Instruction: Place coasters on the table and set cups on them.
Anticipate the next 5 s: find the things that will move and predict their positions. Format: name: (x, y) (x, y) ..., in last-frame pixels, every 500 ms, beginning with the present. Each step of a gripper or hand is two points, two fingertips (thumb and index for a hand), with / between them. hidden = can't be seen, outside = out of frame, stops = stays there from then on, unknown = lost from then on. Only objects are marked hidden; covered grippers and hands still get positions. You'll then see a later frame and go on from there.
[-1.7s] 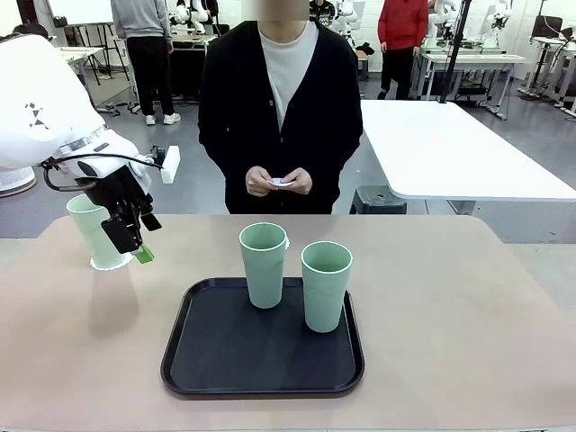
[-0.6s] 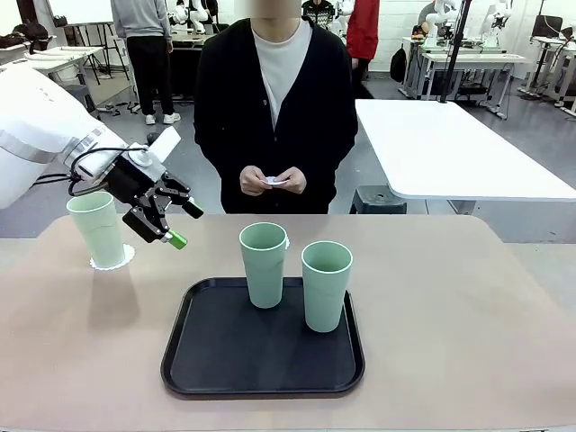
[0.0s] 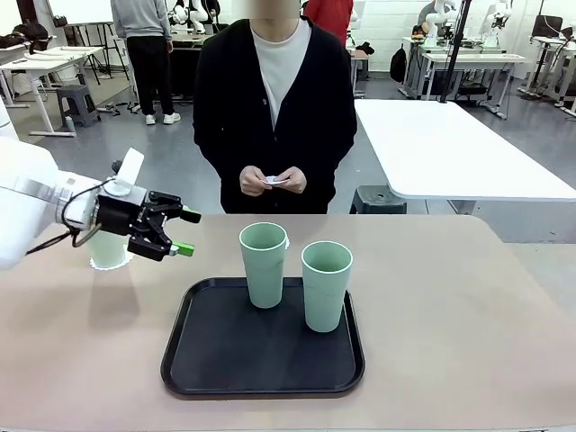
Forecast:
robot's left gripper: (193, 251)/(200, 219) (203, 267)/(209, 238) (202, 267)/(209, 238) (208, 268)/(215, 241) (220, 275)/(225, 248) (231, 280)/(234, 254) (242, 279)/(246, 254) (252, 280)/(255, 254) (258, 281)/(262, 256) (274, 283)/(277, 264) (278, 282)/(281, 266)

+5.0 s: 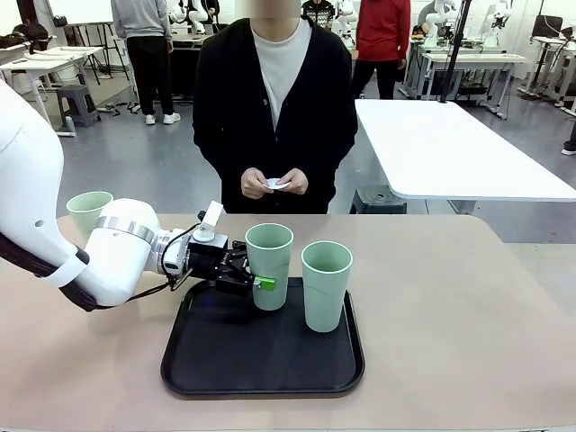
light green cup: (269, 266) (268, 239) (268, 199) (267, 183) (270, 179) (274, 169) (270, 173) (269, 177) (269, 179) (273, 185) (276, 191)
robot's left gripper: (278, 282)/(281, 266) (275, 263)/(279, 241) (277, 204)/(281, 182) (274, 207)/(278, 184) (273, 189)/(275, 171) (282, 180)/(283, 166) (276, 187)/(280, 173) (272, 191)/(279, 178) (273, 191)/(279, 179) (273, 203)/(283, 189) (276, 204)/(287, 190)

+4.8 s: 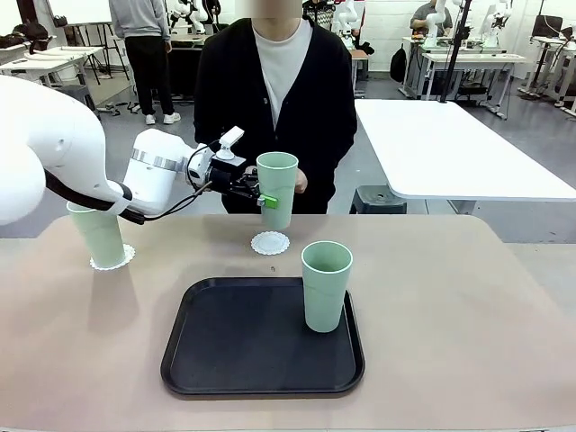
light green cup: (277, 190) (275, 192) (272, 195) (270, 199) (272, 204) (273, 206) (271, 211) stops
robot's left gripper: (277, 204)/(288, 190) (272, 202)/(283, 189) (269, 209)/(281, 196) (269, 213)/(281, 200) (271, 219)/(284, 207) (271, 220)/(284, 208) (265, 225)/(283, 214) stops

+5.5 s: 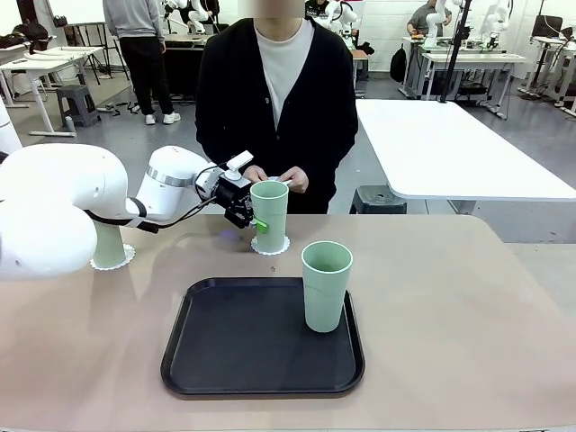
robot's left gripper: (267, 230)/(285, 215) (266, 231)/(284, 216) (264, 233)/(282, 218) (261, 232)/(279, 216) (255, 225)/(272, 208) (246, 219)/(263, 201) (230, 179)/(236, 155) (183, 203)/(176, 177) (181, 221)/(175, 196) (183, 222)/(177, 198) (160, 210)/(137, 194)

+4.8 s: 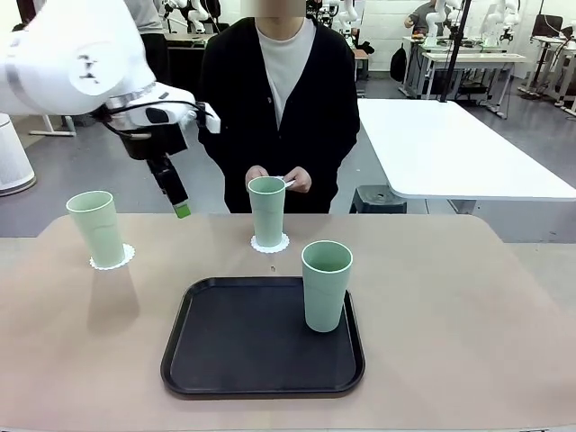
white scalloped coaster: (280, 182) (279, 183) (278, 183) (280, 185) (286, 184) (297, 181) (374, 205) (429, 253) (433, 256) stops
hand on the left: (270, 179)/(275, 186) (268, 180)/(273, 187) (267, 181)/(272, 188) (268, 182)/(273, 189) (269, 182)/(274, 189) (271, 182)/(274, 190) (267, 181)/(268, 190) (263, 180)/(264, 188) (265, 182)/(266, 190) (267, 180)/(266, 191) (264, 181)/(263, 194)
hand on the right: (284, 180)/(283, 187) (283, 181)/(283, 188) (283, 182)/(283, 189) (285, 183)/(285, 190) (291, 182)/(290, 190) (303, 181)/(300, 187) (379, 203)/(383, 206) (428, 247)/(441, 241) (385, 221)/(400, 219) (280, 184)/(283, 190) (265, 185)/(265, 195)
robot's left gripper: (183, 216)/(172, 193) (110, 206)/(81, 202) (84, 167)/(85, 192) (16, 187)/(31, 219) outside/(14, 224) outside/(11, 226) stops
robot's right gripper: outside outside outside outside outside outside outside outside outside outside (474, 230)/(464, 236)

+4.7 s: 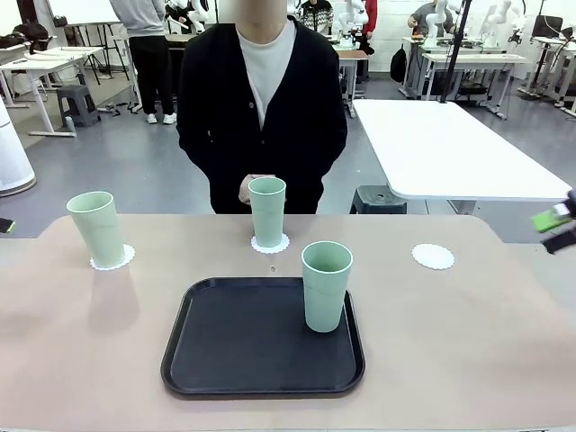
hand on the left: (268, 178)/(266, 191) (261, 183)/(260, 196) (253, 189)/(254, 201) outside outside outside outside outside outside outside outside
hand on the right: (263, 182)/(263, 192) (266, 187)/(266, 197) (269, 192)/(270, 203) outside outside outside outside outside outside outside outside
robot's right gripper: (539, 245)/(527, 226) (443, 235)/(435, 249) (423, 245)/(419, 266) (424, 243)/(422, 264) (419, 211)/(431, 249) (399, 228)/(410, 264) (377, 255)/(386, 290) (375, 258)/(385, 292) (367, 262)/(378, 295) (353, 268)/(364, 299) (338, 268)/(349, 302)

